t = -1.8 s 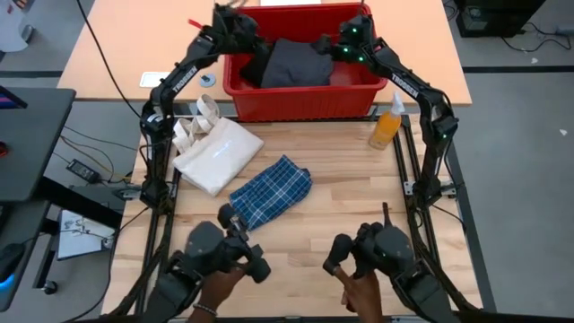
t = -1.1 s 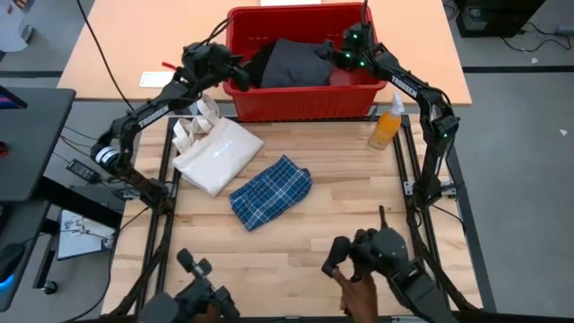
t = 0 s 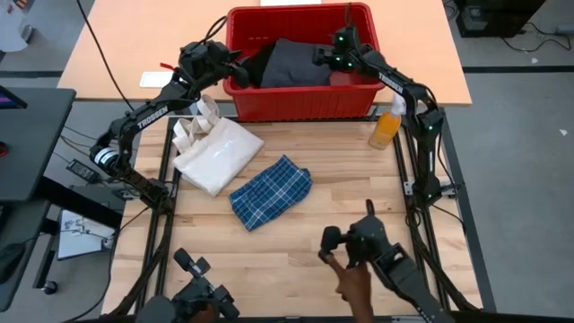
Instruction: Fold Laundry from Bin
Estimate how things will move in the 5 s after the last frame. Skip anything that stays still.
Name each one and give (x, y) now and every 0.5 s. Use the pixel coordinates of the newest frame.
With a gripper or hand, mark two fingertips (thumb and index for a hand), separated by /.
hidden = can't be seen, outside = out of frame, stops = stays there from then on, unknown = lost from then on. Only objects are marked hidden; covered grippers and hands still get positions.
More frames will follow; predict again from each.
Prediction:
hand on the left: (207, 305)/(225, 313) (209, 305)/(227, 313) (210, 305)/(229, 313) (212, 307)/(231, 315) (215, 309)/(234, 317) (228, 304)/(249, 310) (245, 288)/(270, 292) (252, 284)/(275, 290) (256, 286)/(280, 291) stops
hand on the right: (361, 261)/(326, 256) (355, 264)/(324, 263) (349, 267)/(322, 270) (340, 275)/(314, 281) (335, 278)/(309, 286) (334, 279)/(308, 287) (334, 280)/(308, 289) (334, 277)/(309, 284) (336, 277)/(313, 284) (341, 280)/(320, 292) (346, 283)/(327, 300)
robot's left gripper: (242, 52)/(250, 57) (243, 53)/(251, 59) (244, 53)/(252, 59) (245, 54)/(253, 60) (247, 54)/(254, 60) (262, 68)/(269, 73) (281, 65)/(287, 69) (286, 70)/(292, 76) (286, 66)/(296, 76) stops
robot's right gripper: (312, 58)/(327, 64) (317, 71)/(332, 79) (302, 62)/(311, 69) (291, 62)/(298, 67) (287, 64)/(296, 71) (284, 64)/(292, 69) (284, 63)/(291, 68) (285, 57)/(291, 64) (287, 56)/(292, 63) (287, 60)/(289, 67) (289, 64)/(288, 70)

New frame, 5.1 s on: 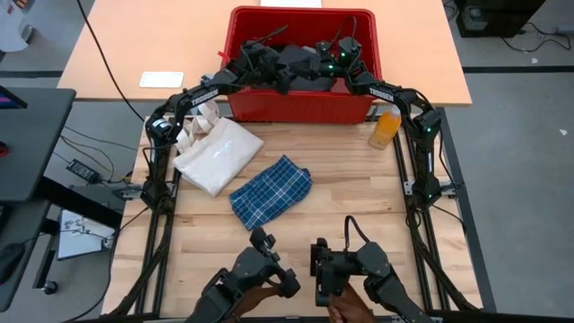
hand on the left: (257, 283)/(281, 289) (251, 279)/(276, 282) (241, 274)/(266, 276) (241, 278)/(266, 280) (237, 279)/(263, 283) (234, 281)/(260, 285) (231, 284)/(257, 289) stops
hand on the right: (347, 284)/(328, 301) (361, 278)/(342, 297) (380, 287)/(357, 307) (390, 316)/(365, 320) (378, 309)/(358, 321) (368, 303)/(352, 321) outside (343, 314)/(318, 314) (346, 281)/(317, 279) (355, 266)/(324, 265) (360, 263)/(327, 262)
robot's left gripper: (287, 67)/(297, 77) (289, 69)/(293, 73) (279, 55)/(284, 59) (281, 56)/(286, 59) (282, 57)/(286, 61) (277, 54)/(282, 57) (275, 62)/(280, 65) (275, 61)/(280, 65) (272, 63)/(277, 66) stops
robot's right gripper: (289, 64)/(288, 70) (300, 56)/(299, 63) (316, 33)/(314, 36) (312, 49)/(326, 43) (307, 49)/(324, 38) (297, 77)/(315, 67) (319, 86)/(332, 79) (293, 74)/(305, 67) (296, 56)/(308, 51) (303, 54)/(317, 50) (315, 64)/(331, 68)

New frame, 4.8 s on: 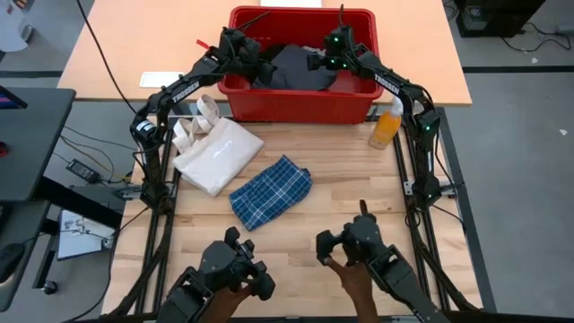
dark gray garment: (294, 69) (292, 69) (291, 69) (289, 69) (286, 68) (282, 65) (278, 64) (276, 64) stops
light gray cloth: (315, 68) (314, 68) (314, 68) (314, 68) (312, 67) (306, 67) stops
hand on the left: (230, 284)/(254, 287) (230, 284)/(254, 288) (230, 284)/(254, 289) (230, 284)/(254, 290) (230, 284)/(254, 290) (234, 288)/(258, 292) (240, 292)/(265, 295) (240, 288)/(268, 292) (241, 280)/(272, 286) (250, 275)/(278, 279) (249, 275)/(270, 275)
hand on the right: (360, 261)/(327, 259) (361, 265)/(327, 265) (362, 269)/(327, 270) (365, 274)/(329, 275) (356, 271)/(324, 268) (337, 263)/(311, 258) (333, 264)/(309, 263) (330, 266)/(307, 268) (329, 267)/(306, 271) (329, 269)/(306, 273) (340, 269)/(317, 274)
robot's left gripper: (272, 65)/(277, 68) (272, 65)/(277, 68) (272, 66)/(276, 70) (271, 68)/(276, 71) (272, 66)/(276, 70) (271, 67)/(276, 71) (276, 75)/(283, 79) (272, 71)/(283, 79) (276, 72)/(287, 77) (282, 75)/(292, 79) (286, 76)/(286, 77)
robot's right gripper: (308, 58)/(324, 58) (313, 77)/(328, 84) (300, 82)/(314, 88) (311, 77)/(327, 83) (303, 87)/(317, 96) (291, 49)/(297, 60) (284, 55)/(290, 65) (283, 51)/(288, 60) (282, 53)/(287, 61) stops

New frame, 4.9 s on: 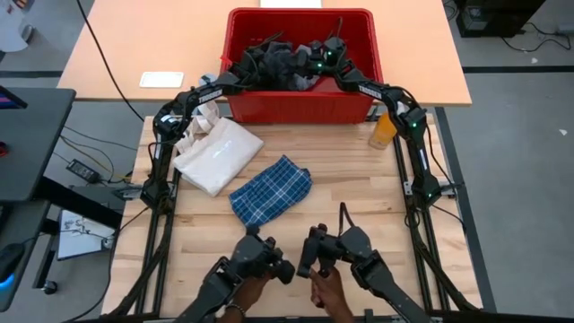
dark gray garment: (274, 66) (276, 60) (276, 54) (270, 64) (261, 98) (254, 128) (252, 157) (251, 167) (251, 171) (255, 173) (258, 174)
hand on the left: (251, 275)/(272, 274) (239, 277)/(261, 279) (224, 284)/(248, 289) (211, 302)/(238, 307) outside outside outside outside outside outside outside
hand on the right: (334, 267)/(311, 272) (363, 274)/(339, 281) (395, 288)/(369, 296) (422, 316)/(394, 321) outside outside outside outside outside outside outside
robot's left gripper: (286, 77)/(288, 78) (280, 65)/(280, 65) (282, 45)/(282, 45) (275, 52)/(275, 52) (251, 102)/(251, 103) (249, 127)/(250, 129) (245, 144)/(245, 145) (239, 144)/(239, 145) (249, 161)/(248, 163) (259, 164)/(259, 166) (264, 169)/(265, 171)
robot's right gripper: (282, 58)/(286, 66) (297, 49)/(305, 55) (317, 40)/(325, 43) (329, 63)/(338, 61) (339, 75)/(351, 71) (327, 93)/(339, 92) (344, 119)/(361, 115) (332, 146)/(350, 142) (316, 174)/(329, 169) (315, 217)/(328, 203) (296, 213)/(306, 198)

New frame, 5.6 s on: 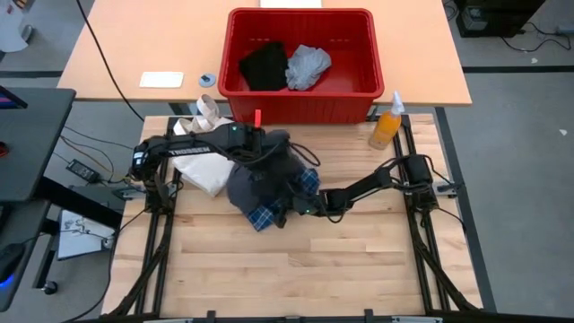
dark gray garment: (264, 174) (265, 167) (267, 159) (272, 169) (268, 172) (267, 172) (270, 173) (275, 175) (274, 179) stops
robot's left gripper: (267, 165)/(267, 167) (278, 154)/(279, 156) (280, 152)/(280, 154) (282, 174)/(282, 176) (288, 172)/(289, 174) (291, 173)/(292, 175) (293, 185)/(293, 187) (292, 179)/(293, 181) (286, 177)/(289, 188) (284, 180)/(286, 193) (275, 170)/(276, 183)
robot's right gripper: (262, 205)/(271, 188) (250, 188)/(260, 172) (248, 181)/(257, 167) (264, 193)/(274, 177) (250, 196)/(257, 179) (248, 200)/(255, 184) (256, 205)/(264, 189) (257, 199)/(266, 184) (262, 209)/(270, 193) (266, 216)/(273, 200) (266, 213)/(273, 197)

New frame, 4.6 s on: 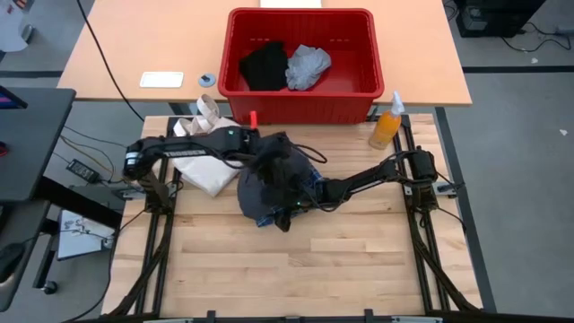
robot's left gripper: (281, 178)/(283, 191) (269, 165)/(271, 179) (247, 184)/(250, 195) (232, 216)/(235, 226) (239, 214)/(243, 225) (250, 206)/(255, 216) (256, 198)/(260, 206) (260, 197)/(262, 198) (263, 199)/(263, 199) (258, 198)/(258, 198) (251, 191)/(251, 191)
robot's right gripper: (266, 215)/(273, 199) (266, 213)/(273, 198) (266, 210)/(273, 195) (266, 213)/(273, 198) (265, 216)/(271, 202) (264, 215)/(270, 202) (264, 215)/(269, 202) (263, 214)/(268, 201) (264, 213)/(269, 201) (273, 223)/(279, 209) (275, 225)/(281, 211)

